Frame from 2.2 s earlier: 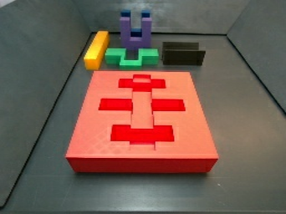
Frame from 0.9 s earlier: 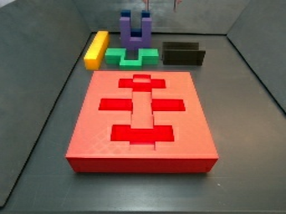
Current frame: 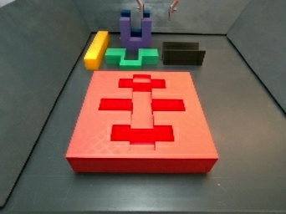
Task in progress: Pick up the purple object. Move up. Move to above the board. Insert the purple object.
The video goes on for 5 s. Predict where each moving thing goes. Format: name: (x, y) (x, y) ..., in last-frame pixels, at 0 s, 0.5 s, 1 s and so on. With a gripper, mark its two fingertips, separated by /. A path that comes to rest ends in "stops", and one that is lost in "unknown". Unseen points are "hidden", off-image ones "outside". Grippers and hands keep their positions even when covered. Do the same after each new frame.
purple U-shaped block: (136, 34) (136, 34) (136, 34) (136, 34) (137, 34) (138, 34) (136, 34) (137, 27) (137, 21) hidden hidden
gripper: (169, 18)/(143, 17) (167, 14)/(141, 13) (165, 20)/(140, 19) (163, 26)/(139, 25) (161, 30)/(136, 28) (154, 29)/(143, 28) (152, 29)/(141, 28) (152, 29)/(141, 29) (154, 14)/(142, 14) outside outside

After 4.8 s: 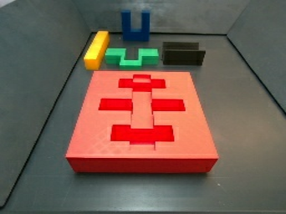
purple U-shaped block: hidden hidden hidden hidden hidden (120, 18) (116, 58) (123, 77) (141, 94) (148, 106) (146, 109)
gripper: outside outside outside outside outside outside (159, 42)/(126, 45) (169, 65)/(137, 67) (183, 87)/(154, 88) (189, 99)/(162, 99) (184, 104)/(157, 103)

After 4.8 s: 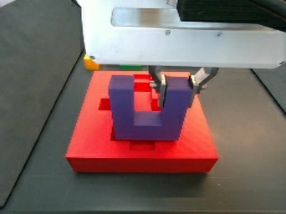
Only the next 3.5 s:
purple U-shaped block: (148, 108) (142, 111) (144, 110) (144, 110) (143, 111) (145, 109) (141, 116) (143, 126)
gripper: (186, 102)/(160, 102) (180, 106)/(154, 105) (180, 100)/(155, 101) (178, 101)/(153, 102) (182, 105)/(156, 104) (181, 101)/(156, 100) (176, 106)/(151, 106) (175, 118)/(153, 119)

